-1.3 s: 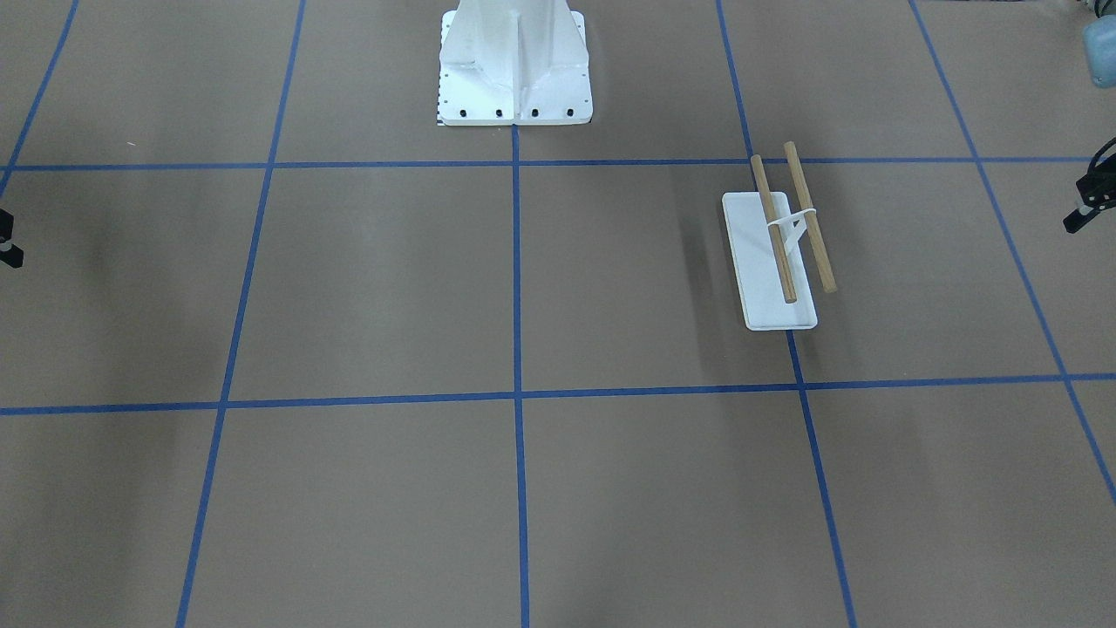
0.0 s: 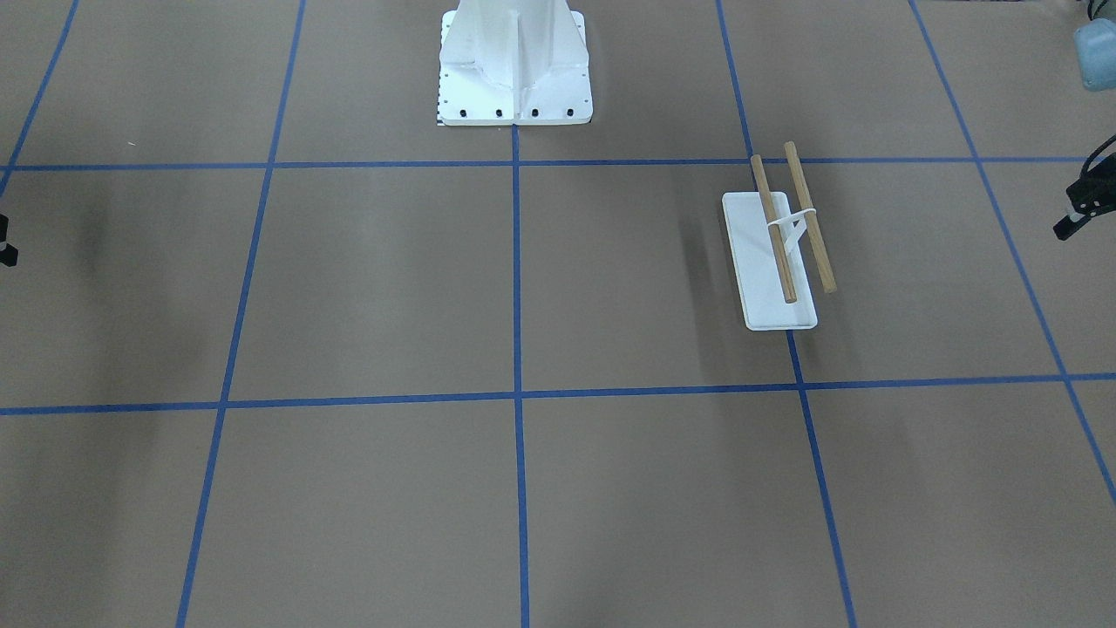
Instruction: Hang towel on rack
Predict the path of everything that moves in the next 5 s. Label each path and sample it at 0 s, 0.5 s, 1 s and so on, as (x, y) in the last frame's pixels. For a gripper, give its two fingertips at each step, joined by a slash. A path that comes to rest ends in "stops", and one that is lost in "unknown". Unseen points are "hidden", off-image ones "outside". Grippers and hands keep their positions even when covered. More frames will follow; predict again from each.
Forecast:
blue and grey towel: hidden hidden hidden hidden hidden hidden hidden hidden (42, 286) (115, 283) (244, 278)
robot's left gripper: outside/(1061, 236) outside/(1061, 236) outside/(1061, 235) outside/(1060, 233) outside/(1062, 234) outside/(1062, 235) outside/(1062, 236) outside/(1062, 237) outside/(1061, 238) (1059, 263)/(1007, 257) (892, 263)/(859, 283)
robot's right gripper: (17, 256)/outside outside outside outside outside outside outside outside outside (24, 200)/(23, 200) (232, 180)/(231, 180)

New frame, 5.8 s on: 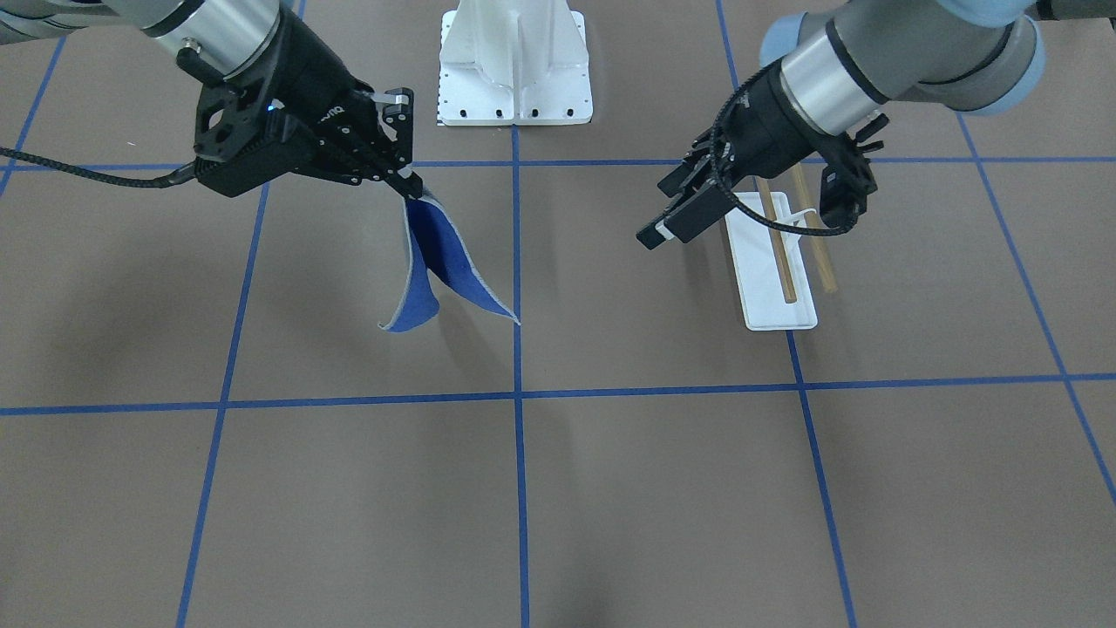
blue and grey towel: (439, 270) (489, 263) (526, 254) (537, 241) (542, 236) (545, 237) (547, 237) (571, 240) (599, 244) (642, 245) (721, 243)
robot's left gripper: (664, 192)/(644, 238) (610, 184)/(592, 231) (602, 198)/(584, 244) (599, 208)/(581, 254) (591, 208)/(573, 254) (581, 211)/(566, 249) (571, 231)/(570, 235) (571, 233)/(571, 233) (587, 222)/(587, 222) (657, 188)/(657, 188) (772, 188)/(772, 188)
robot's right gripper: (418, 192)/(417, 193) (490, 191)/(489, 192) (521, 179)/(520, 179) (537, 163)/(536, 164) (551, 154)/(550, 155) (557, 154)/(556, 154) (556, 155)/(554, 157) (565, 148)/(535, 177) (516, 124)/(451, 184) (428, 151)/(359, 203) (348, 187)/(275, 231)

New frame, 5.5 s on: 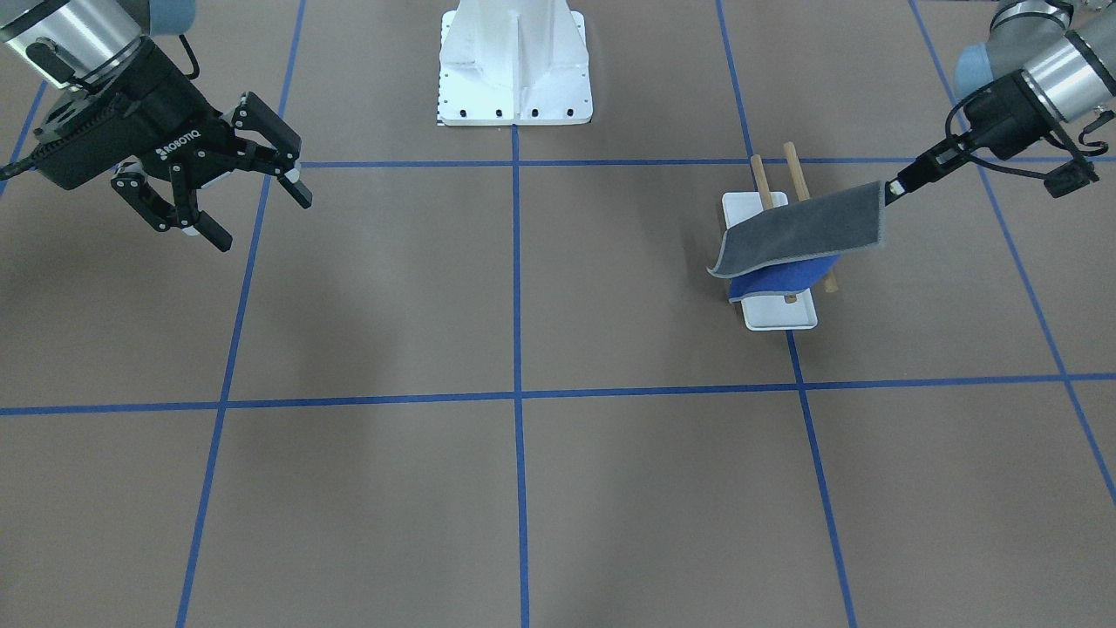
blue and grey towel: (797, 241) (823, 236) (834, 235) (814, 243) (795, 252) (785, 256) stops
robot's left gripper: (873, 202)/(873, 202) (923, 199)/(922, 199) (936, 198)/(936, 198) (948, 200)/(942, 206) (978, 197)/(971, 206) (1058, 239)/(1038, 234) outside/(1108, 262) outside outside outside/(1114, 202) outside/(1114, 202)
robot's right gripper: (306, 206)/(232, 245) (281, 217)/(206, 253) (272, 221)/(197, 256) (262, 225)/(187, 258) (222, 242)/(145, 270) (72, 279)/outside outside outside outside outside outside

